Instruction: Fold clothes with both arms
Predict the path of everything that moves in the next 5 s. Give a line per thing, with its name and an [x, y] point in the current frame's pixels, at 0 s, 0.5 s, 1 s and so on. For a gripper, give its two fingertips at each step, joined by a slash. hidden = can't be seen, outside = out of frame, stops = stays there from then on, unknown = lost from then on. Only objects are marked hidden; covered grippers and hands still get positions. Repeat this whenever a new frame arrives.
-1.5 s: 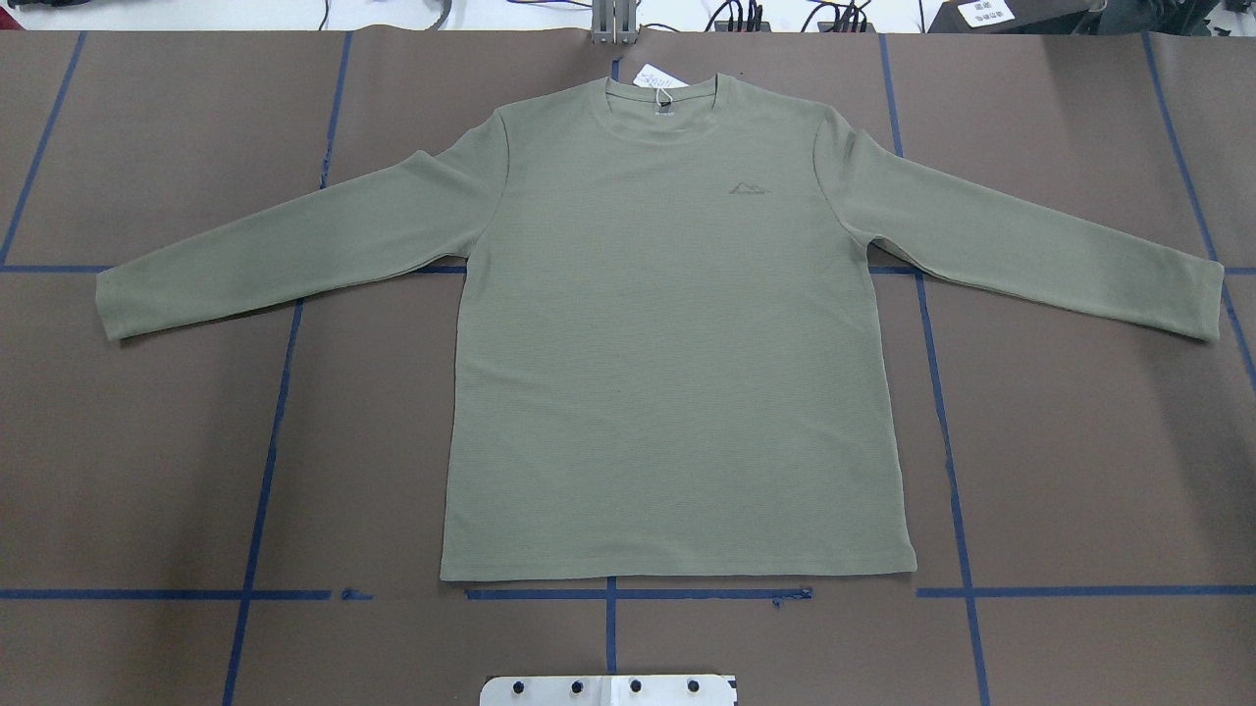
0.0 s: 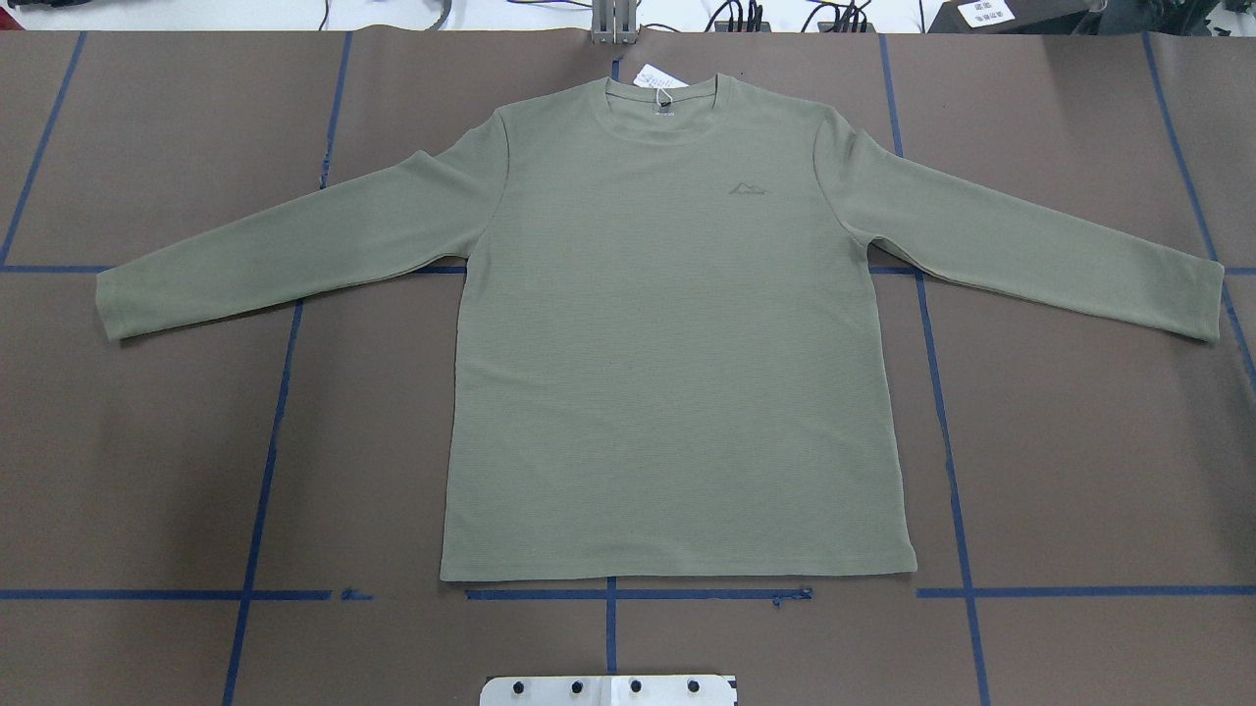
robot's right gripper: outside [1247, 265]/outside [1202, 290]/outside [1192, 304]/[1252, 293] [1180, 310]/[1239, 299] [1182, 312]/[1233, 302] [1187, 313]/[1237, 304] [1189, 311]/[1236, 303] [1201, 309]/[1219, 306] [1208, 290]/[1210, 290] [1121, 213]/[1123, 212]

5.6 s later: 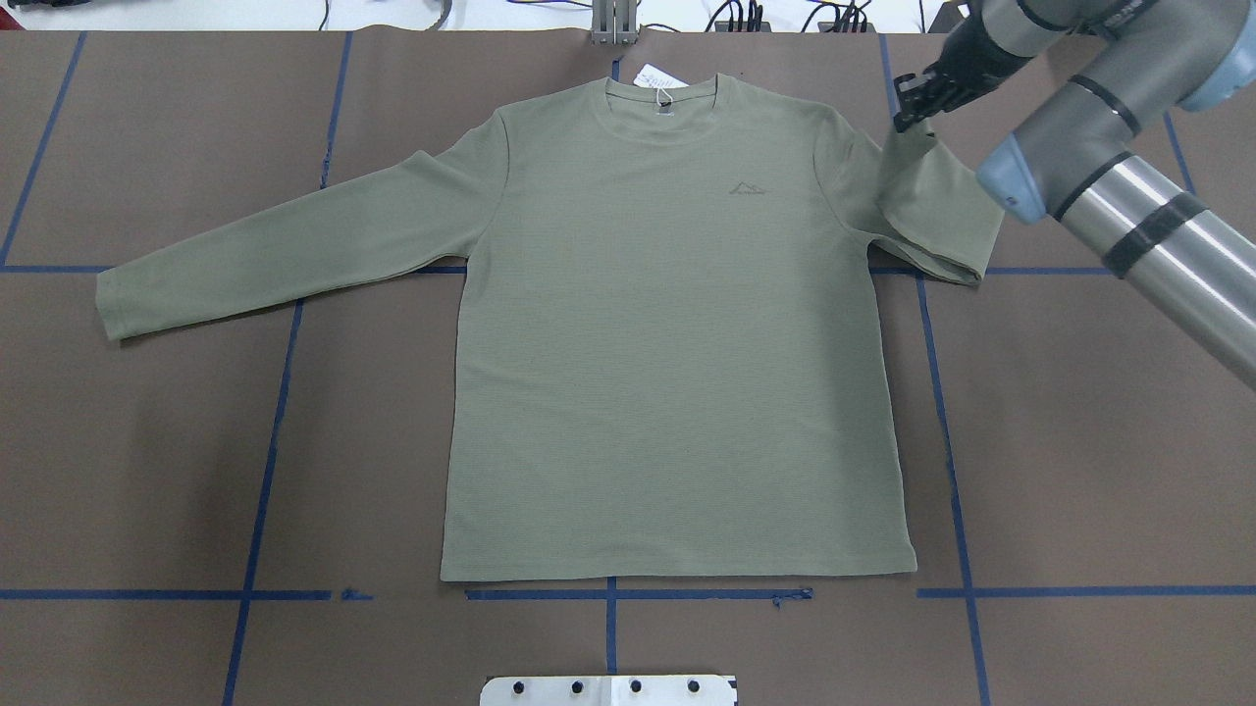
robot's left gripper: outside outside outside outside outside outside outside [16, 265]/[90, 260] [53, 293]/[127, 282] [60, 298]/[132, 287] [69, 300]/[139, 290]
robot's right gripper: [889, 129]/[892, 128] [721, 100]/[723, 100] [592, 180]/[595, 179] [559, 215]/[561, 214] [503, 236]/[507, 234] [454, 261]/[513, 247] [515, 241]/[590, 238] [715, 207]/[793, 209] [829, 177]/[911, 167] [841, 173]/[923, 163] [842, 172]/[924, 162]

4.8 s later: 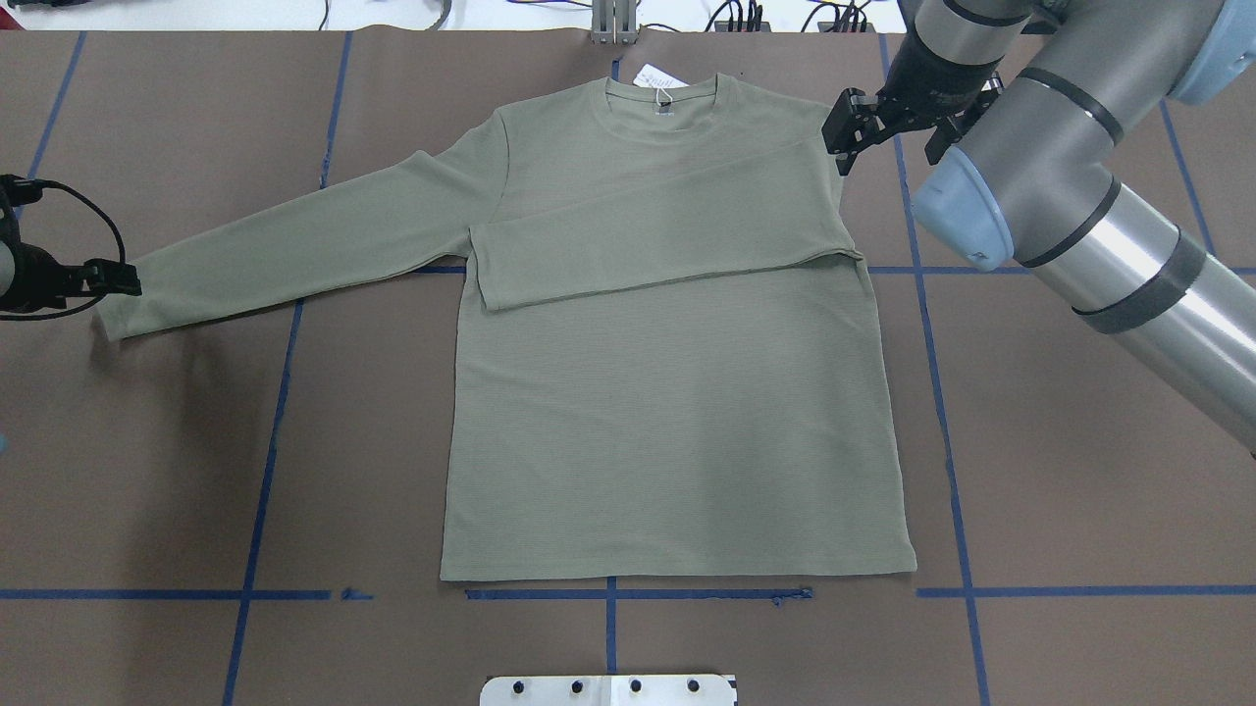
olive green long-sleeve shirt: [620, 328] [620, 328] [620, 328] [624, 328] [630, 328] [640, 329] [655, 332] [666, 336] stops
robot's left gripper: [65, 299]/[135, 288] [75, 304]/[145, 294] [86, 306]/[144, 297] [125, 294]/[130, 294] [171, 260]/[172, 260] [309, 173]/[310, 173] [500, 121]/[501, 120] [722, 136]/[724, 135] [771, 191]/[773, 190] [830, 236]/[864, 219] [742, 255]/[819, 237]
robot's right gripper: [842, 172]/[923, 162] [843, 171]/[924, 161] [842, 170]/[924, 161] [844, 170]/[926, 160] [876, 171]/[958, 162] [963, 210]/[1044, 197] [1026, 242]/[1104, 230] [1041, 254]/[1119, 243] stops

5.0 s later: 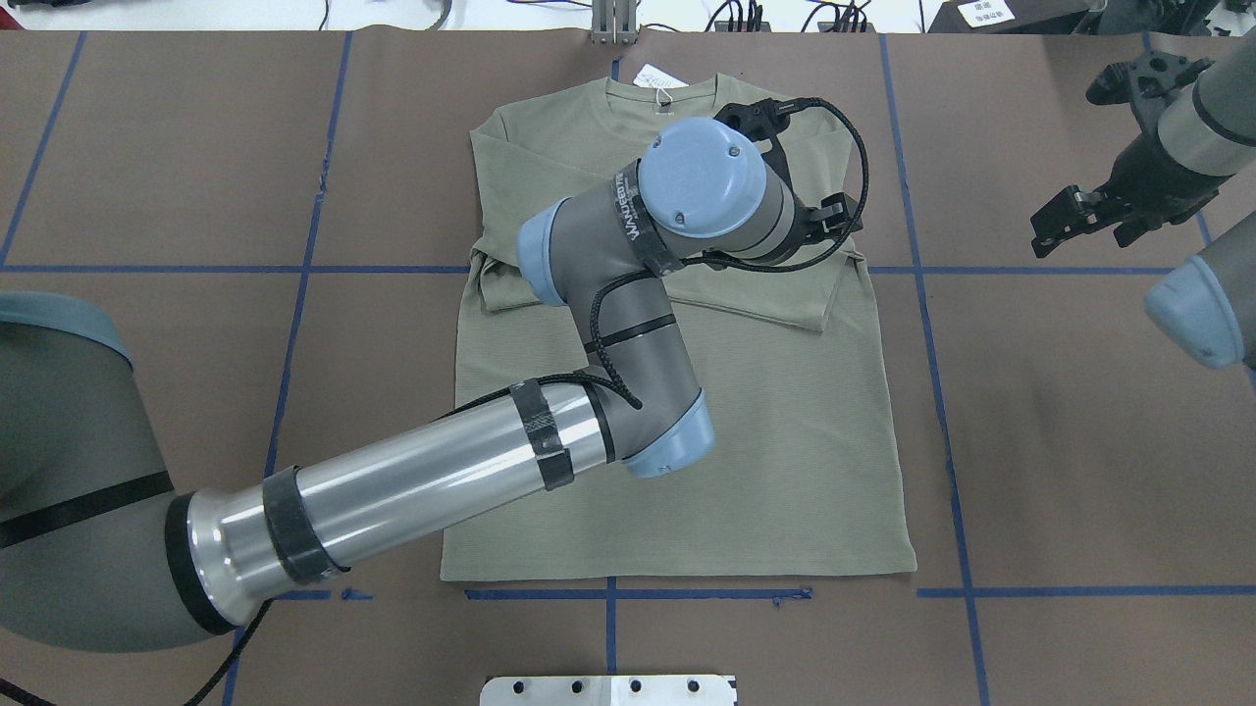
robot's left gripper: [750, 255]/[827, 235] [583, 262]/[659, 259] [446, 302]/[523, 313] [378, 373]/[458, 380] [398, 397]/[478, 401] [407, 396]/[487, 401] [409, 396]/[489, 400] [409, 396]/[489, 400] [409, 396]/[490, 400] [409, 396]/[490, 401] [408, 408]/[489, 410]
robot's right gripper: [1037, 255]/[1114, 245] [1017, 264]/[1095, 258] [949, 336]/[1026, 337] [866, 453]/[945, 459] [838, 529]/[917, 534] [859, 544]/[937, 549] [863, 559]/[941, 563] [868, 561]/[933, 564] [877, 562]/[924, 564] [895, 567]/[898, 567] [882, 560]/[885, 560]

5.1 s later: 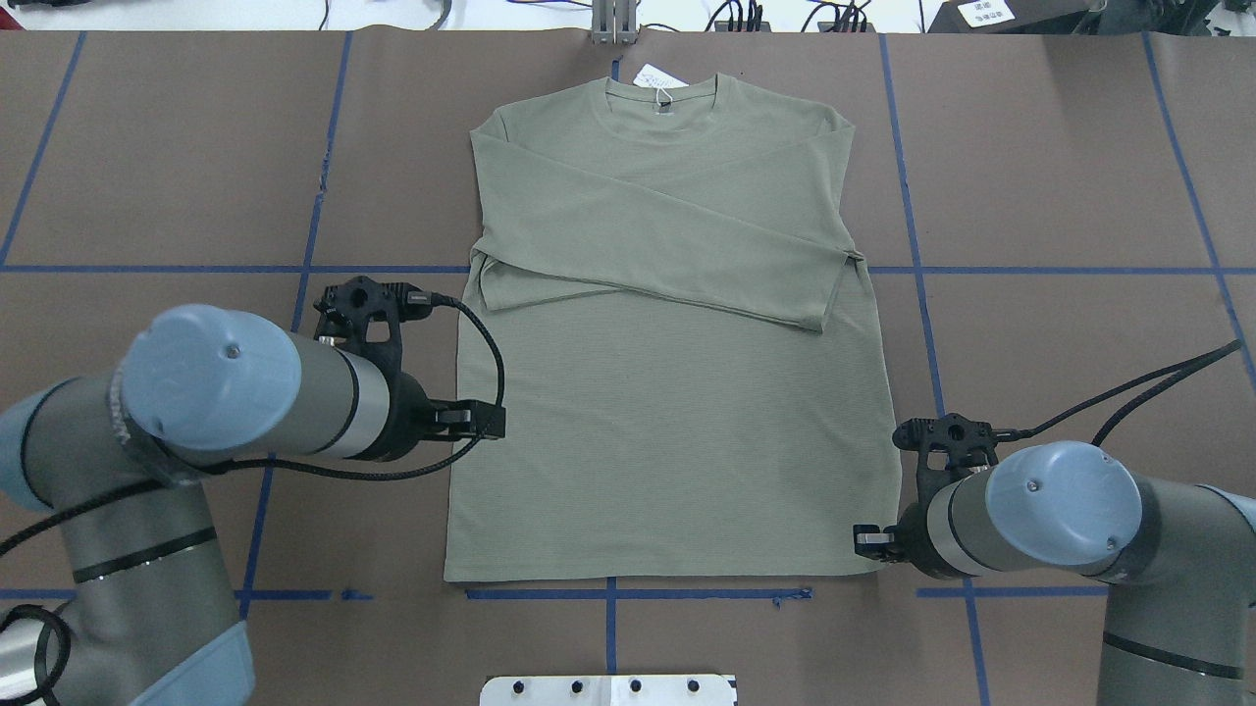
olive green long-sleeve shirt: [671, 339] [670, 338] [669, 337] [669, 337] [669, 337] [669, 337] [669, 337] [669, 337] [669, 337] [661, 369] [647, 462]
robot's left gripper: [412, 426]/[493, 427] [437, 557]/[515, 549] [432, 566]/[506, 558] [428, 553]/[499, 544] [426, 556]/[492, 547] [421, 562]/[485, 554] [430, 563]/[482, 556] [454, 560]/[461, 559] [461, 558]/[463, 558] [445, 602]/[448, 602] outside
robot's right gripper: [881, 555]/[884, 555] [888, 527]/[891, 528] [886, 517]/[889, 517] [887, 513]/[890, 514] [887, 513]/[891, 513] [887, 512]/[890, 512] [888, 511]/[891, 511] [890, 509]/[893, 509] [889, 505]/[892, 505] [887, 538]/[890, 539] [924, 639]/[928, 639]

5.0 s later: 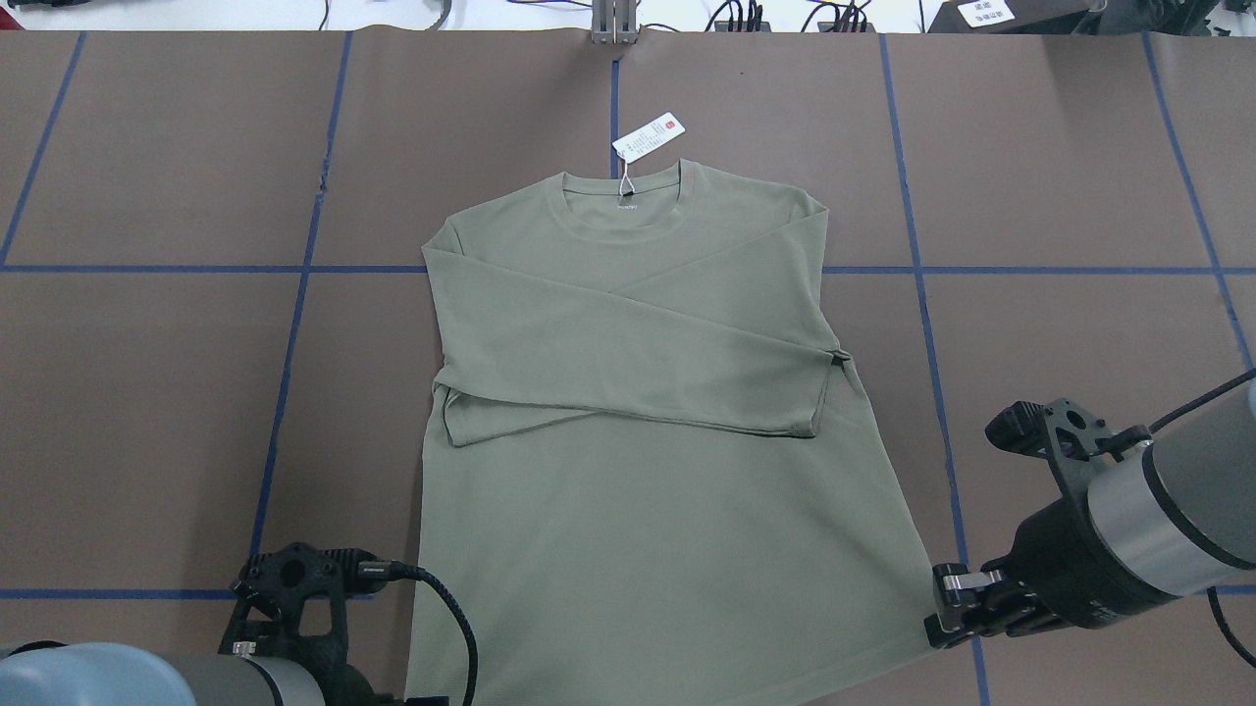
olive green long-sleeve shirt: [648, 463] [646, 444] [647, 363] [641, 340] [636, 318] [636, 309] stops
robot's left gripper: outside [404, 642]/[407, 641] [397, 484]/[399, 483] [415, 369]/[417, 369] [414, 262]/[417, 262] [399, 213]/[401, 212] [406, 206]/[408, 206] [414, 203]/[415, 202] [414, 204]/[416, 203] [420, 199]/[422, 199] [405, 203]/[441, 193]
robot's right gripper: [922, 634]/[926, 634] [895, 565]/[899, 565] [884, 396]/[887, 397] [860, 255]/[862, 256] [824, 196]/[826, 197] [802, 164]/[804, 165] [802, 160]/[804, 161] [809, 162]/[811, 163] [812, 160]/[814, 161] [802, 170]/[805, 171] [791, 181]/[822, 192]

